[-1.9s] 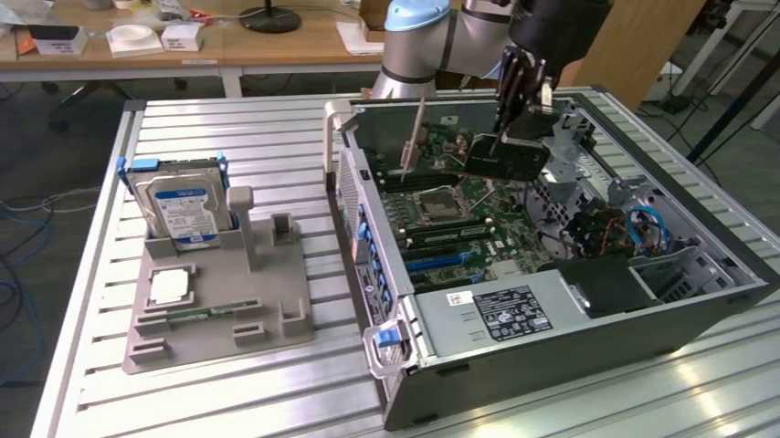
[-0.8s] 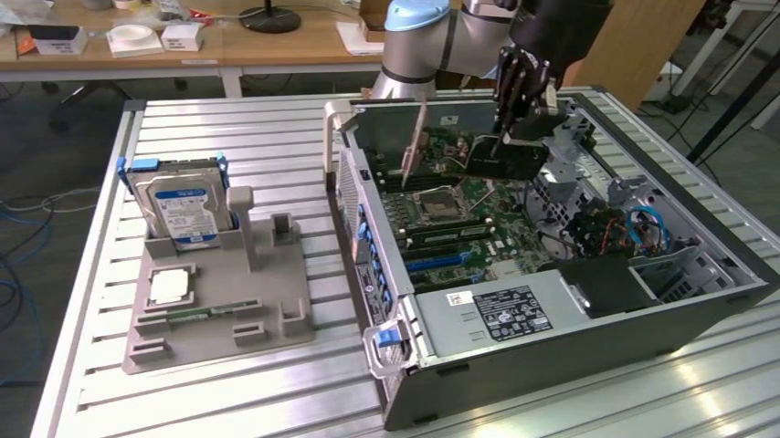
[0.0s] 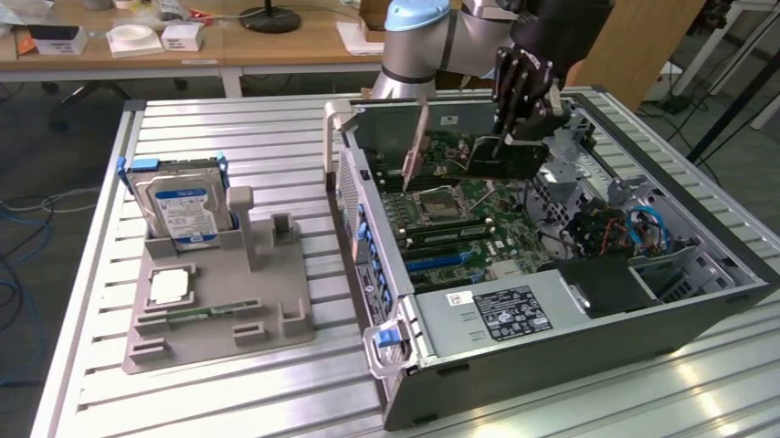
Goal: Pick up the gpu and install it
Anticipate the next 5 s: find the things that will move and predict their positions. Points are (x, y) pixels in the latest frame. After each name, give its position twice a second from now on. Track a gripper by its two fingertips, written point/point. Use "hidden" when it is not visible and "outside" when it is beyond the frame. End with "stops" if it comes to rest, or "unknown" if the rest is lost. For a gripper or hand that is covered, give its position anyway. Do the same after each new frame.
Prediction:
green graphics card with black cooler: (478, 157) (478, 158) (478, 158) (479, 159) (479, 160) (478, 162) (478, 165) (477, 169) (476, 173) stops
gripper: (495, 148)/(500, 157) (496, 148)/(501, 157) (496, 148)/(501, 157) (496, 148)/(502, 157) (496, 148)/(502, 157) (496, 150)/(502, 159) (495, 155)/(501, 164) (495, 159)/(500, 168) (494, 163)/(499, 172) stops

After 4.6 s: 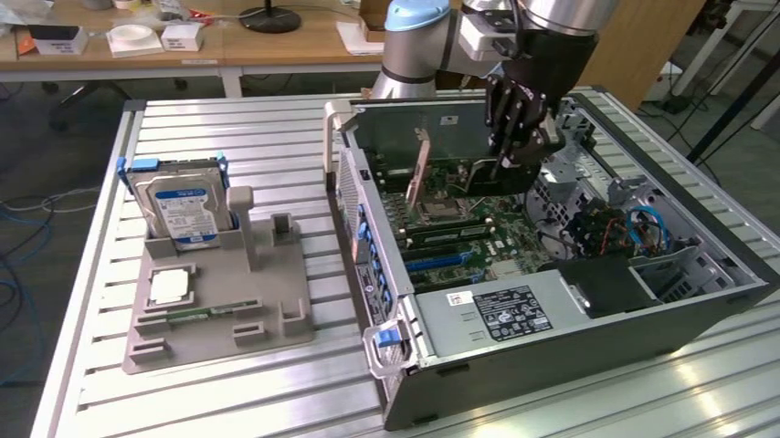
green graphics card with black cooler: (474, 178) (474, 179) (473, 180) (471, 184) (469, 189) (467, 193) (465, 197) (463, 201) stops
gripper: (492, 168)/(497, 177) (492, 169)/(497, 178) (491, 169)/(496, 178) (489, 172)/(494, 181) (487, 175)/(492, 184) (484, 180)/(489, 189) (482, 185)/(487, 194) (480, 189)/(485, 198) (479, 191)/(484, 200) stops

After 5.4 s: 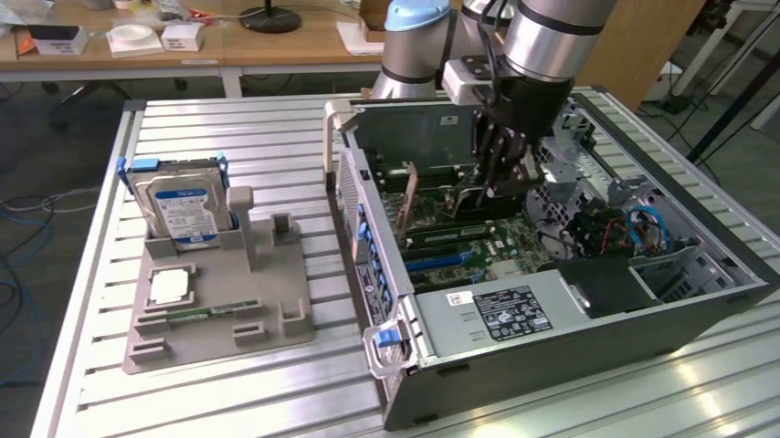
green graphics card with black cooler: (462, 208) (461, 210) (459, 213) (457, 217) (457, 218) (456, 219) (456, 221) (455, 223) (453, 226) (451, 230) (449, 233)
gripper: (478, 196)/(483, 205) (478, 196)/(483, 205) (477, 200)/(482, 209) (474, 204)/(478, 213) (472, 207)/(477, 216) (472, 207)/(477, 216) (473, 208)/(478, 217) (473, 209)/(478, 218) (471, 211)/(476, 220) (467, 216)/(471, 225) (464, 220)/(469, 229)

